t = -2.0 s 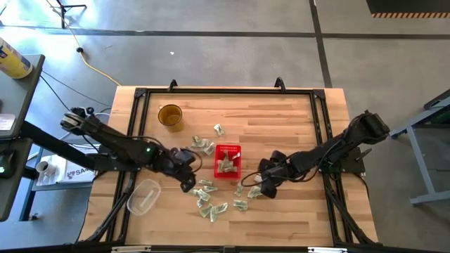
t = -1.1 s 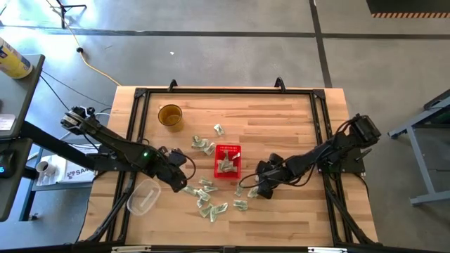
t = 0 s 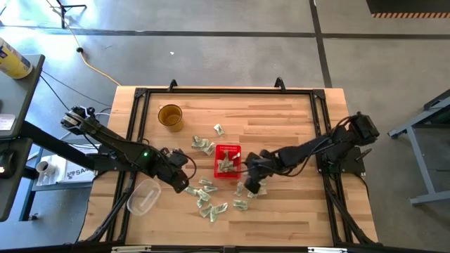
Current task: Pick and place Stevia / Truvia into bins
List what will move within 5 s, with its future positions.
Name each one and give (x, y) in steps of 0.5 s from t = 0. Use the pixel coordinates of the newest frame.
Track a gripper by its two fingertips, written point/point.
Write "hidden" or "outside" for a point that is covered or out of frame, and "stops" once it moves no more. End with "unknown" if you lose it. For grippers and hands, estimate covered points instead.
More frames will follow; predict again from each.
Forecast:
green sweetener packet: (197, 140) (197, 140) (197, 140) hidden hidden hidden hidden hidden hidden (236, 153) (236, 153)
robot's left gripper: (182, 169)/(186, 175) (181, 168)/(185, 174) (183, 164)/(188, 169) (193, 145)/(197, 150) (197, 136)/(197, 143) (197, 137)/(194, 144) (196, 138)/(194, 141) (197, 133)/(196, 134) (222, 146)/(221, 147) (227, 152)/(227, 158) (205, 156)/(207, 166)
robot's right gripper: (247, 174)/(247, 174) (233, 155)/(234, 154) (234, 152)/(240, 144) (248, 154)/(255, 144) (241, 143)/(249, 135) (240, 143)/(248, 136) (239, 144)/(248, 137) (239, 144)/(248, 137) (246, 150)/(254, 141) (267, 144)/(276, 136) (263, 168)/(272, 161)

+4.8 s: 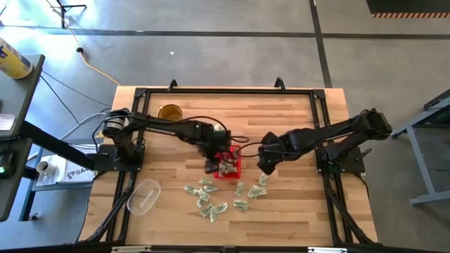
green sweetener packet: (264, 179) (264, 179) (264, 179) hidden hidden hidden (221, 169) stops
robot's left gripper: (214, 154)/(216, 164) (191, 152)/(193, 160) (179, 152)/(183, 158) (179, 151)/(182, 158) (179, 151)/(181, 158) (177, 153)/(181, 159) (178, 152)/(183, 158) (188, 172)/(189, 179) (192, 184)/(191, 191) (192, 184)/(191, 192) (195, 182)/(194, 190)
robot's right gripper: (267, 158)/(275, 150) (262, 172)/(272, 169) (257, 175)/(268, 172) (263, 182)/(274, 179) (266, 180)/(267, 180) (238, 157)/(239, 157) (224, 160)/(228, 156) (232, 159)/(241, 148) (247, 160)/(255, 149) (249, 156)/(257, 145) (252, 153)/(259, 142)

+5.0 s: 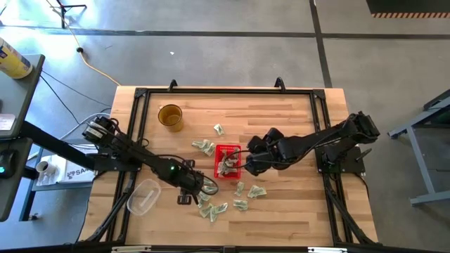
green sweetener packet: (257, 191) (257, 191) (257, 191) (257, 191) (257, 191) (257, 191) (251, 186) (242, 176) (232, 167) stops
robot's left gripper: (195, 182)/(194, 190) (193, 182)/(191, 195) (190, 188)/(190, 189) (217, 176)/(217, 176) (224, 158)/(226, 165) (197, 162)/(199, 171) (188, 163)/(191, 172) (177, 168)/(180, 176) (193, 149)/(196, 157) (199, 140)/(199, 148) (197, 146)/(196, 149)
robot's right gripper: (252, 153)/(259, 142) (252, 153)/(259, 143) (258, 151)/(265, 141) (286, 153)/(292, 147) (276, 172)/(281, 165) (267, 196)/(265, 185) (260, 193)/(261, 186) (252, 171)/(252, 170) (234, 165)/(237, 157) (253, 166)/(262, 149) (257, 172)/(268, 157)

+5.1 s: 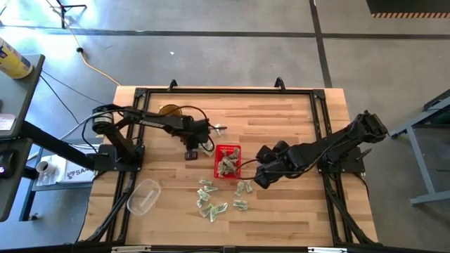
green sweetener packet: (247, 186) (247, 186) (247, 186) (247, 186) hidden (224, 165) stops
robot's left gripper: (196, 147)/(196, 147) (223, 154)/(223, 155) (213, 161)/(214, 167) (187, 156)/(189, 162) (178, 152)/(180, 158) (182, 167)/(184, 172) (201, 147)/(204, 150) (211, 132)/(211, 137) (220, 124)/(219, 130) (224, 129)/(219, 139) (219, 125)/(217, 131)
robot's right gripper: (258, 171)/(268, 156) (266, 158)/(275, 144) (266, 177)/(270, 161) (247, 193)/(253, 178) (253, 185)/(256, 181) (233, 162)/(234, 159) (248, 158)/(256, 145) (257, 165)/(265, 152) stops

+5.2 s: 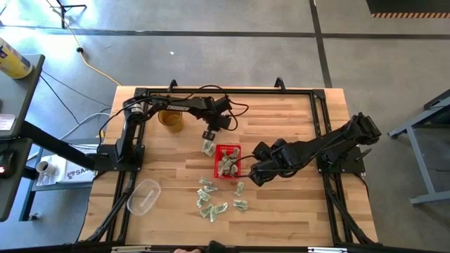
robot's left gripper: (219, 124)/(218, 127) (222, 148)/(222, 148) (221, 152)/(221, 159) (200, 138)/(203, 147) (204, 136)/(208, 143) (203, 140)/(203, 142) (214, 141)/(214, 141) (226, 153)/(227, 156) (203, 144)/(204, 153) (208, 147)/(211, 155) (207, 144)/(210, 151)

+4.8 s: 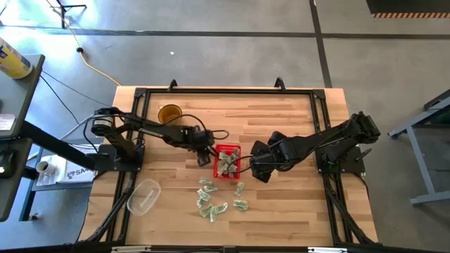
robot's left gripper: (206, 145)/(209, 152) (207, 146)/(210, 152) (204, 141)/(204, 141) (220, 153)/(220, 153) (212, 157)/(215, 167) (183, 166)/(187, 174) (173, 164)/(176, 171) (172, 164)/(175, 171) (174, 163)/(177, 169) (177, 165)/(181, 172) (178, 173)/(182, 179)
robot's right gripper: (259, 162)/(267, 148) (259, 161)/(267, 147) (260, 160)/(268, 146) (261, 160)/(268, 146) (252, 177)/(254, 161) (247, 206)/(246, 190) (240, 209)/(245, 195) (241, 206)/(243, 199) (245, 206)/(245, 206) (235, 180)/(235, 180) (231, 180)/(234, 171)

